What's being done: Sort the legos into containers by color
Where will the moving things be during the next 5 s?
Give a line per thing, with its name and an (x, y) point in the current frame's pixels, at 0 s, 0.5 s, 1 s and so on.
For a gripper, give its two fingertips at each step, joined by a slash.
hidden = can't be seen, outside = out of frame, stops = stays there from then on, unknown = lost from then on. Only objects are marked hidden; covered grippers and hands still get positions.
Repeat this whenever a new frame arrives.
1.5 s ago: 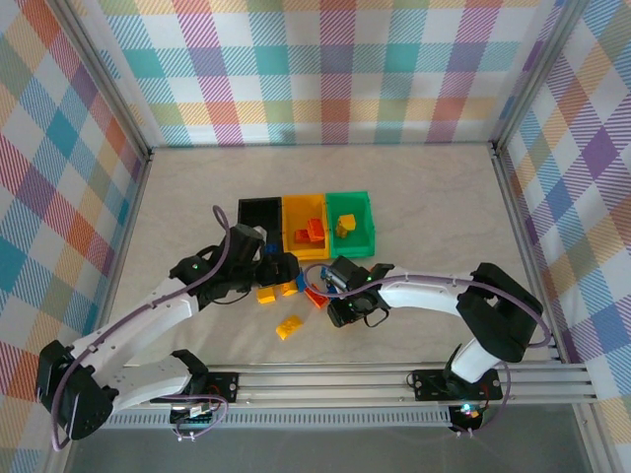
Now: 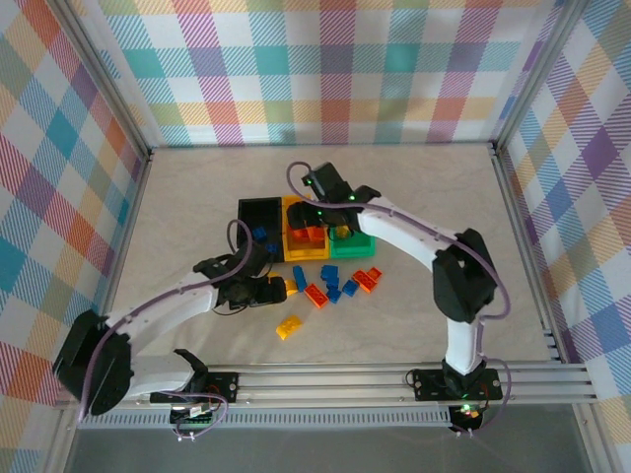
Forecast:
long red brick: (315, 296) (315, 296) (315, 296) (315, 296) (315, 296) (315, 296) (315, 296) (315, 296) hidden hidden (304, 218)
robot's left gripper: (249, 298)/(278, 293) (257, 297)/(273, 296) (285, 270)/(299, 269) (340, 230)/(354, 229) (341, 222)/(371, 221) (292, 253)/(326, 251) (244, 290)/(278, 283) (239, 291)/(273, 283) (237, 292)/(271, 284) (238, 292)/(272, 285) (242, 297)/(276, 292)
robot's right gripper: (294, 218)/(320, 213) (315, 237)/(341, 232) (336, 248)/(362, 245) (364, 257)/(391, 257) (363, 262)/(391, 263) (337, 294)/(359, 290) (304, 291)/(321, 283) (305, 299)/(321, 289) (311, 298)/(320, 292) (302, 231)/(312, 227) (289, 208)/(311, 203)

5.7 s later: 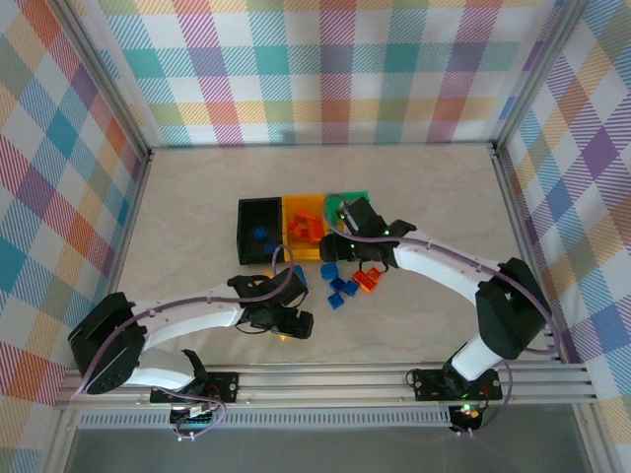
long yellow brick: (289, 327) (299, 305) (309, 284) (332, 252) hidden hidden (353, 224) (353, 224) (353, 224) hidden hidden
rounded blue brick: (329, 270) (329, 270) (329, 270) (329, 270) (329, 270) (329, 270) hidden hidden hidden hidden (255, 245)
robot's left gripper: (273, 321)/(304, 328) (286, 323)/(302, 328) (297, 307)/(307, 310) (336, 230)/(346, 231) (344, 222)/(366, 224) (314, 230)/(349, 231) (254, 285)/(288, 281) (238, 294)/(272, 288) (226, 296)/(261, 289) (216, 299)/(252, 290) (218, 300)/(254, 292)
robot's right gripper: (325, 250)/(349, 247) (338, 250)/(362, 250) (348, 252)/(373, 252) (355, 255)/(381, 256) (358, 256)/(384, 257) (347, 276)/(370, 275) (321, 273)/(345, 267) (320, 270)/(337, 265) (316, 266)/(327, 262) (268, 233)/(280, 229) (252, 224)/(274, 218)

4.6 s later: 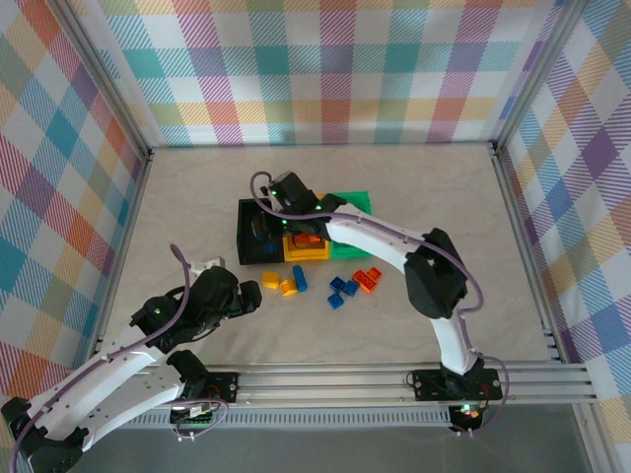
yellow square brick: (270, 280) (270, 280) hidden hidden hidden hidden (351, 226) (350, 233) (350, 233) (350, 233) hidden
long blue brick: (300, 278) (300, 278) (300, 278) (300, 278) (300, 278) (300, 278) (300, 278) (300, 278) (300, 278) (292, 270) (274, 249)
robot's left gripper: (216, 299)/(252, 290) (221, 300)/(257, 292) (253, 284)/(282, 283) (257, 278)/(277, 278) (263, 274)/(278, 274) (326, 230)/(341, 230) (341, 217)/(362, 217) (314, 217)/(350, 215) (242, 280)/(277, 273) (229, 294)/(263, 285) (223, 295)/(258, 285)
robot's right gripper: (258, 228)/(272, 224) (262, 228)/(283, 222) (309, 255)/(332, 250) (318, 253)/(341, 249) (324, 251)/(347, 247) (354, 255)/(378, 255) (358, 261)/(383, 261) (341, 279)/(362, 276) (293, 283)/(313, 278) (293, 280)/(309, 276) (303, 278)/(310, 277)

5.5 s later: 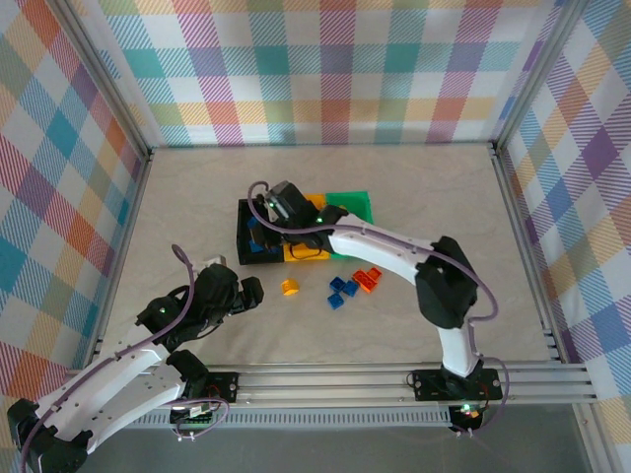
blue square brick: (335, 301) (335, 301) (335, 301) hidden (335, 301) hidden hidden (264, 238) (264, 238) hidden (264, 238)
robot's left gripper: (219, 297)/(254, 286) (221, 299)/(255, 288) (242, 298)/(275, 290) (247, 294)/(280, 286) (246, 294)/(279, 286) (242, 294)/(275, 287) (231, 297)/(265, 288) (229, 300)/(263, 291) (250, 295)/(280, 288) (277, 281)/(301, 279) (280, 285)/(296, 285)
robot's right gripper: (258, 233)/(266, 231) (253, 219)/(273, 214) (291, 239)/(315, 233) (338, 294)/(363, 290) (325, 304)/(346, 298) (324, 304)/(336, 300) (270, 251)/(281, 247) (252, 224)/(274, 218) (287, 239)/(310, 233) (327, 260)/(351, 254) (337, 258)/(362, 253)

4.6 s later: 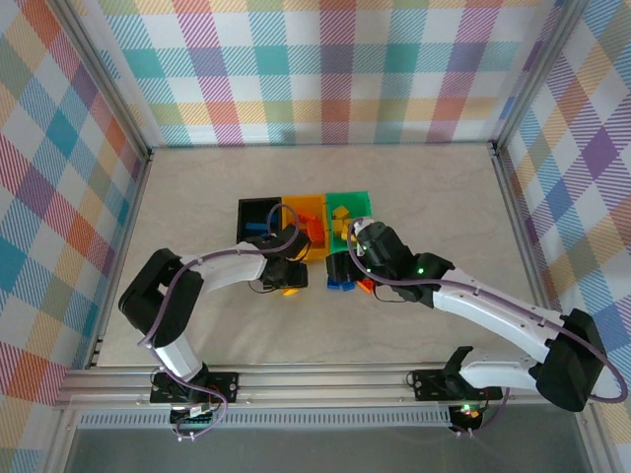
rounded yellow brick: (290, 287) (287, 292) hidden hidden hidden hidden hidden (353, 211) stops
robot's left gripper: (279, 282)/(300, 281) (278, 286)/(302, 286) (277, 295)/(298, 296) (279, 294)/(294, 295) (289, 274)/(303, 275) (338, 216)/(351, 217) (341, 204)/(367, 205) (306, 239)/(342, 239) (262, 286)/(296, 281) (255, 290)/(289, 283) (253, 288)/(286, 280)
robot's right gripper: (330, 261)/(354, 256) (338, 259)/(362, 254) (340, 258)/(364, 254) (340, 258)/(364, 254) (343, 259)/(367, 256) (352, 260)/(377, 257) (355, 265)/(381, 263) (357, 282)/(378, 280) (361, 288)/(380, 286) (352, 283)/(370, 279) (357, 285)/(366, 283)

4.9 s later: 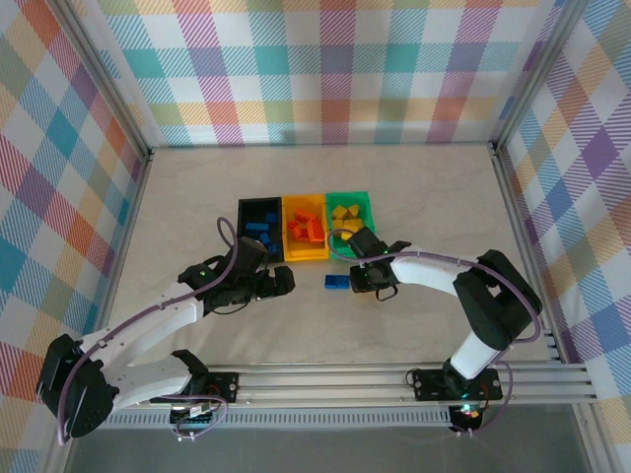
long red brick: hidden (339, 273) hidden hidden hidden (297, 217) stops
small red brick: hidden hidden (373, 270) (373, 270) (373, 270) (373, 270) hidden hidden (308, 213) hidden (308, 215)
robot's left gripper: (254, 289)/(287, 281) (233, 285)/(267, 275) (228, 292)/(262, 281) (230, 293)/(263, 282) (232, 295)/(264, 284) (232, 296)/(265, 285) (234, 297)/(266, 286) (236, 296)/(268, 285) (240, 298)/(272, 287) (263, 296)/(292, 290) (305, 277)/(329, 278)
robot's right gripper: (357, 284)/(369, 282) (337, 281)/(347, 278) (295, 227)/(305, 225) (292, 217)/(315, 214) (347, 269)/(374, 268) (362, 269)/(381, 269) (366, 270)/(376, 270) (305, 228)/(315, 226) (295, 201)/(315, 199) (320, 220)/(342, 218) (352, 254)/(373, 253)

